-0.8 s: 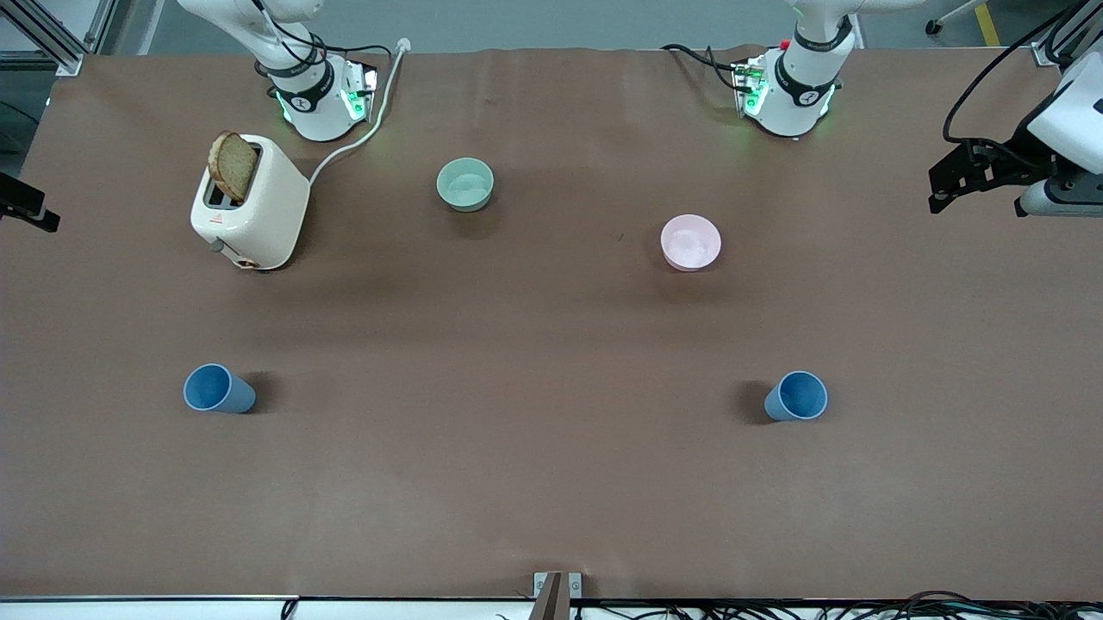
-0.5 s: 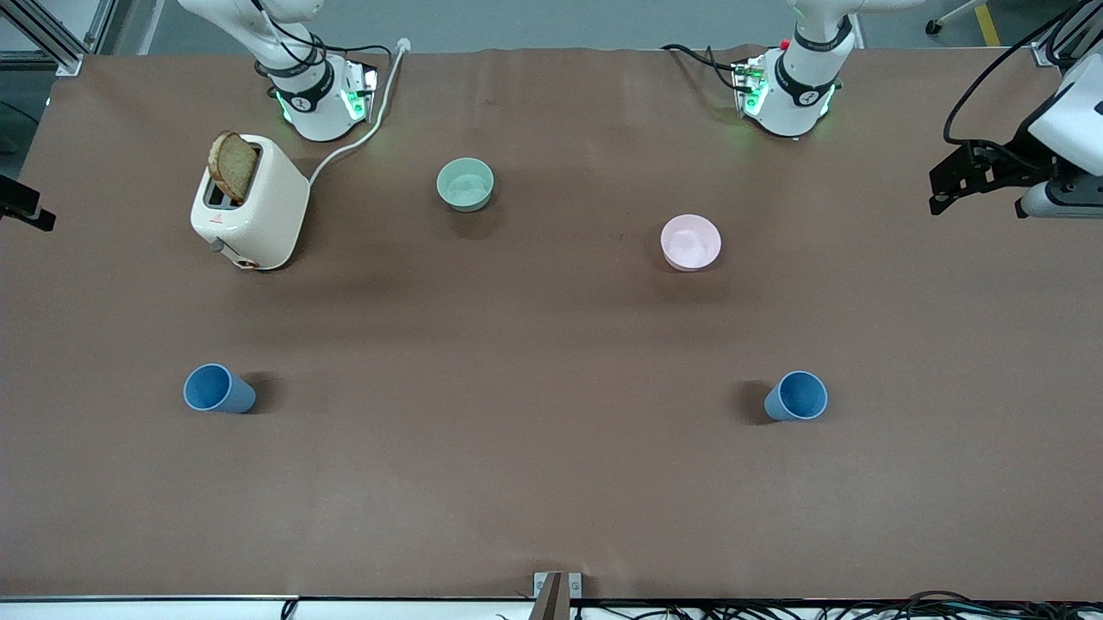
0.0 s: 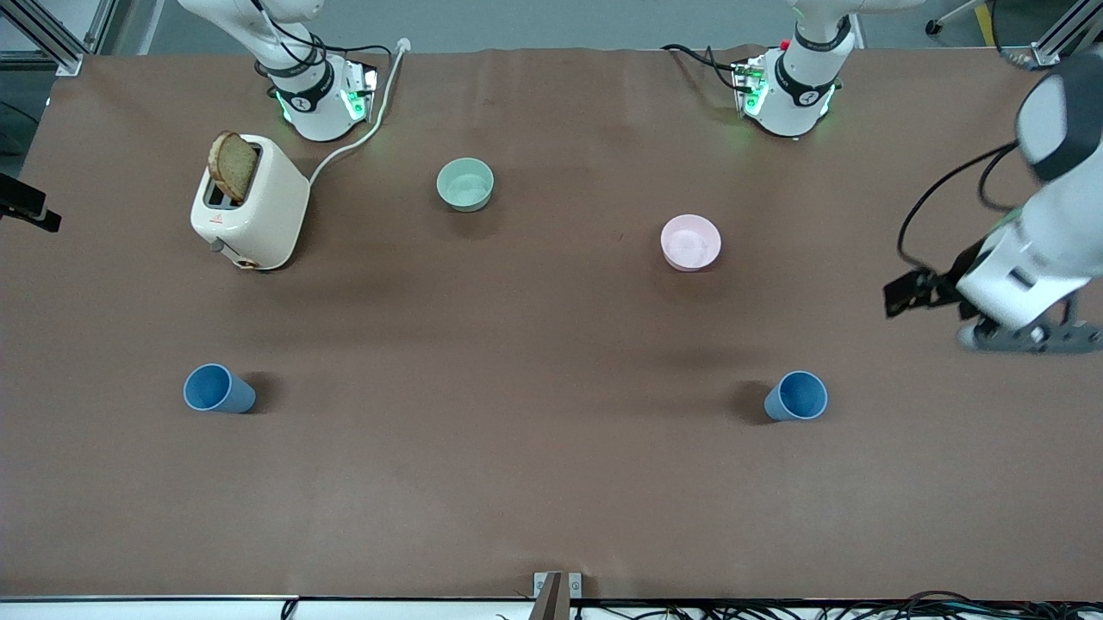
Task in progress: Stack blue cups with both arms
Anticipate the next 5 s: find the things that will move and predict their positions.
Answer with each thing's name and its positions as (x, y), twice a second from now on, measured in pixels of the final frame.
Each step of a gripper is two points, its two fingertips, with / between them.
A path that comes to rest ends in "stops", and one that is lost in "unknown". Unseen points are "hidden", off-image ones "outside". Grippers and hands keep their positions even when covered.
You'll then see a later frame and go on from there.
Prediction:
blue cup: (219, 389) (219, 389) (219, 389) (219, 389) (219, 389) (219, 389) (231, 393) (278, 389) (429, 346) (480, 328) (531, 310)
blue cup: (796, 396) (796, 396) (796, 396) (726, 376) (641, 352) (569, 328) (548, 320) stops
robot's left gripper: (891, 311)/(959, 313) (821, 382)/(875, 382) (804, 395)/(834, 395) (806, 397)/(808, 397) (679, 362)/(681, 362) (581, 319)/(583, 319) (559, 320)/(571, 317) (626, 344)/(677, 326) (819, 299)/(886, 285) (901, 231)/(977, 225) (930, 185)/(1010, 183)
robot's right gripper: outside/(57, 225) (35, 314)/(100, 315) (112, 377)/(164, 377) (146, 377)/(195, 376) (175, 387)/(220, 387) (193, 389)/(214, 389) (191, 397)/(192, 397) (250, 393)/(252, 394) (442, 328)/(444, 328) (525, 286)/(527, 286) (527, 299)/(529, 299)

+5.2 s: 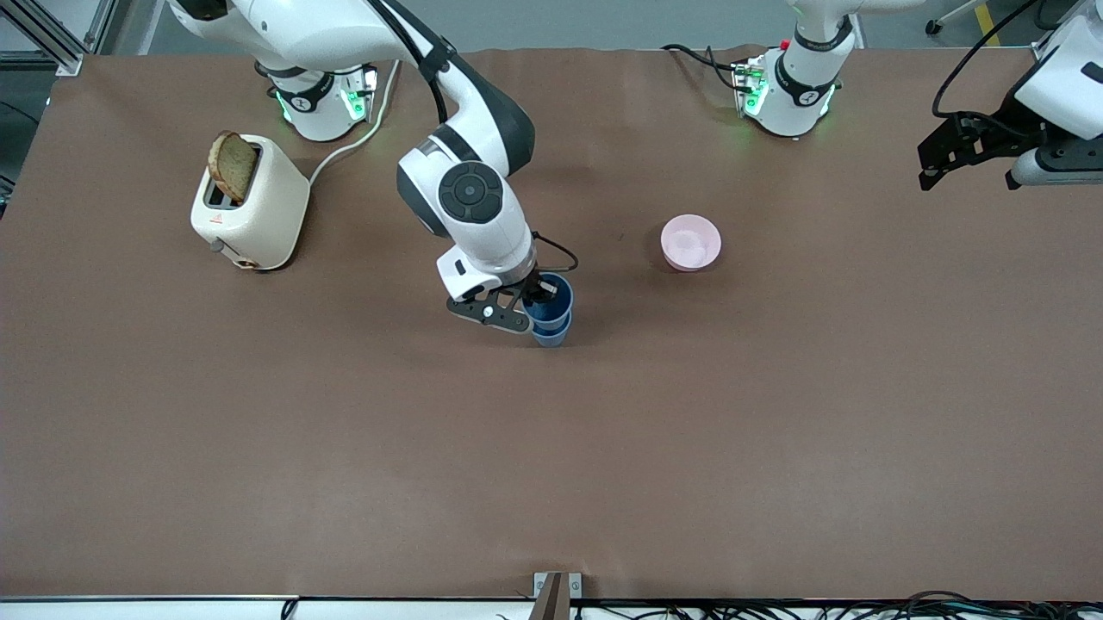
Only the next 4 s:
robot's right gripper: (527, 299)/(529, 300) (527, 302)/(528, 303) (531, 300)/(533, 301) (532, 303)/(534, 304) (522, 303)/(545, 309) (453, 311)/(505, 329) (200, 303)/(264, 324) (31, 241)/(102, 251) (6, 229)/(77, 236)

